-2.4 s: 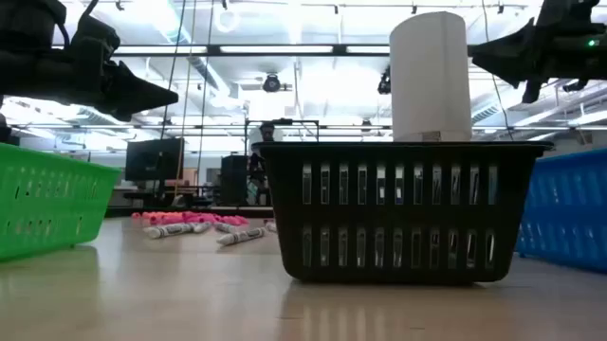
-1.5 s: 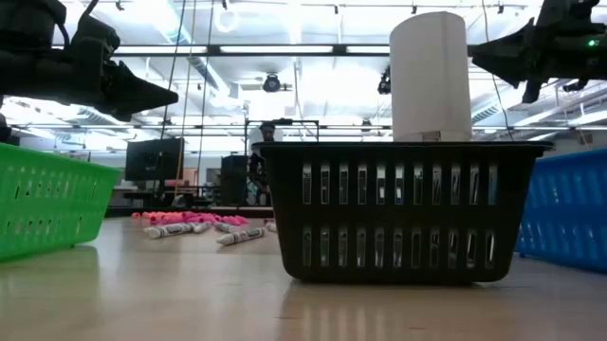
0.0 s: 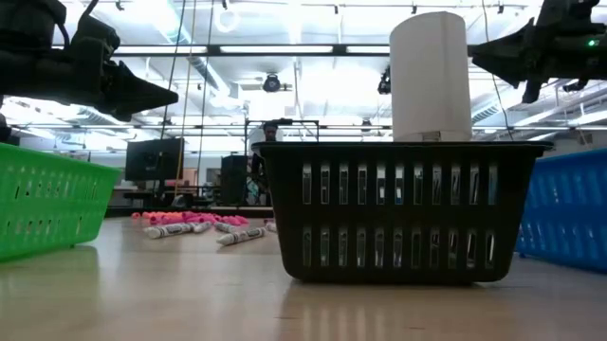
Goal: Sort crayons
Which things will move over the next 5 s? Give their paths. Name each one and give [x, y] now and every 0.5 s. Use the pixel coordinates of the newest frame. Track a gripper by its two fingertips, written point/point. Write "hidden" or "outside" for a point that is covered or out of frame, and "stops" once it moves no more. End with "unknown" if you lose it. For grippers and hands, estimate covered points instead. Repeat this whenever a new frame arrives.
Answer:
robot's left gripper: [177, 99]/[177, 98] [177, 99]/[177, 98] [178, 94]/[177, 93] [178, 92]/[178, 89] [181, 76]/[181, 74] [197, 77]/[197, 75] [215, 77]/[215, 75] [222, 81]/[224, 79] [218, 90]/[220, 85] [214, 96]/[217, 91] [219, 88]/[222, 83]
robot's right gripper: [471, 51]/[472, 60] [471, 51]/[472, 60] [472, 50]/[472, 59] [472, 47]/[473, 57] [466, 53]/[466, 63] [446, 53]/[448, 61] [412, 52]/[415, 58] [366, 57]/[369, 62] [330, 72]/[334, 75] [347, 108]/[352, 111] [407, 158]/[412, 159]

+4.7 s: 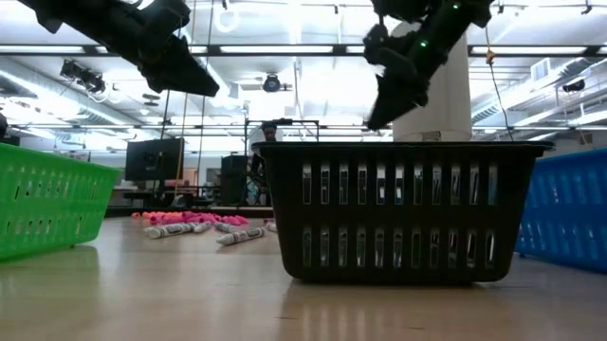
robot's left gripper: [216, 93]/[218, 89] [220, 88]/[223, 84] [220, 89]/[223, 85] [220, 89]/[223, 85] [220, 89]/[223, 85] [220, 89]/[223, 85] [220, 99]/[223, 96] [230, 83]/[233, 81] [238, 60]/[241, 59] [239, 55]/[243, 54] [246, 48]/[247, 46]
robot's right gripper: [371, 128]/[375, 130] [421, 187]/[426, 187] [468, 209]/[473, 206] [464, 225]/[469, 222] [469, 232]/[473, 230] [474, 225]/[475, 225] [474, 173]/[476, 174] [551, 137]/[553, 139] outside outside outside

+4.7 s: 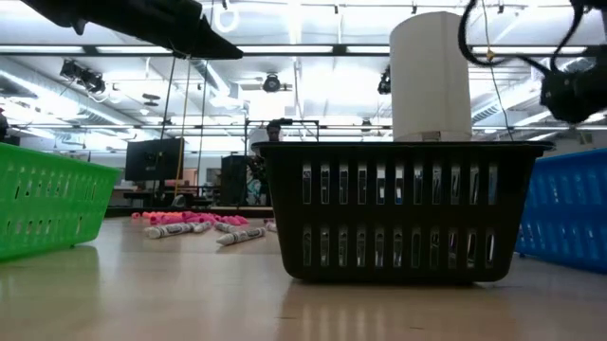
robot's left gripper: [239, 55]/[243, 54] [249, 57]/[250, 54] [255, 57]/[256, 54] [253, 62]/[255, 59] [252, 68]/[253, 65] stops
robot's right gripper: outside [563, 126]/[573, 129] [452, 149]/[460, 150] [445, 192]/[452, 191] [459, 214]/[466, 212] [454, 222]/[461, 220] [449, 222]/[455, 220] [448, 210]/[454, 210] [450, 223]/[456, 222] [448, 226]/[451, 225] [423, 198]/[425, 198]

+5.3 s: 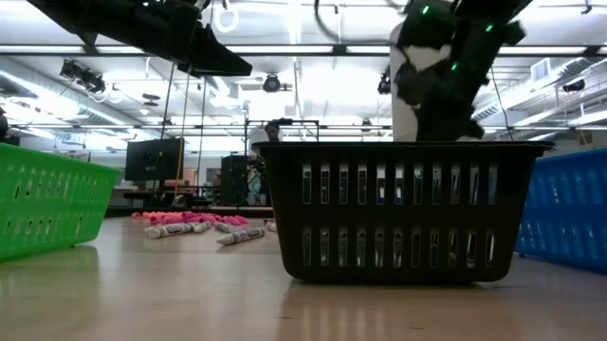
robot's left gripper: [251, 72]/[251, 69] [251, 72]/[251, 69] [251, 71]/[252, 69] [253, 63]/[254, 62] stops
robot's right gripper: [416, 161]/[418, 162] [481, 114]/[483, 117] [596, 117]/[599, 119] outside outside [534, 144]/[544, 147] [490, 202]/[496, 202] [497, 230]/[502, 228] [495, 241]/[498, 240] [474, 215]/[476, 215] [449, 152]/[451, 154]

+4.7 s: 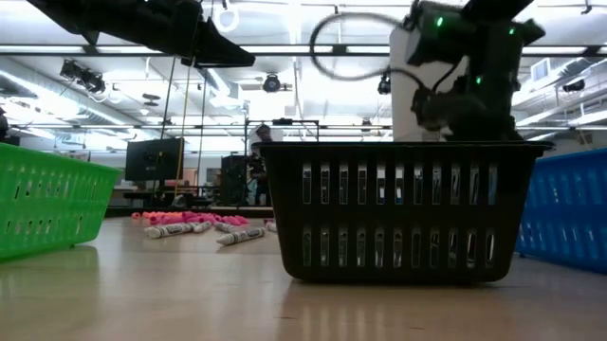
robot's left gripper: [253, 62]/[254, 60] [253, 64]/[254, 62] [250, 69]/[253, 67] [251, 64]/[254, 61] [252, 59]/[256, 55] [251, 62]/[255, 58] [249, 69]/[253, 65] [249, 71]/[253, 67] [249, 73]/[252, 69] stops
robot's right gripper: [464, 193]/[466, 193] [446, 130]/[448, 132] [457, 95]/[460, 100] [563, 173]/[567, 180] [524, 128]/[528, 143] [464, 183]/[470, 185] [525, 207]/[530, 205] [527, 225]/[533, 222] [520, 213]/[527, 212] [517, 215]/[530, 213] [525, 226]/[538, 224]

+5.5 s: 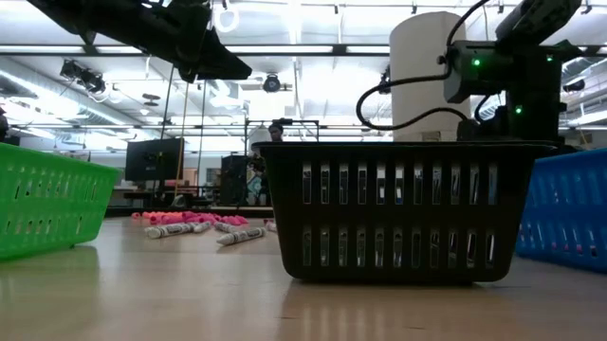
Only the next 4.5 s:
robot's right gripper: [517, 218]/[531, 217] [516, 229]/[530, 228] [506, 215]/[521, 215] [510, 219]/[524, 218] [517, 221]/[531, 218] [520, 231]/[535, 229] [521, 231]/[527, 231] [476, 200]/[478, 201] [446, 127]/[446, 131] [543, 125]/[544, 131]

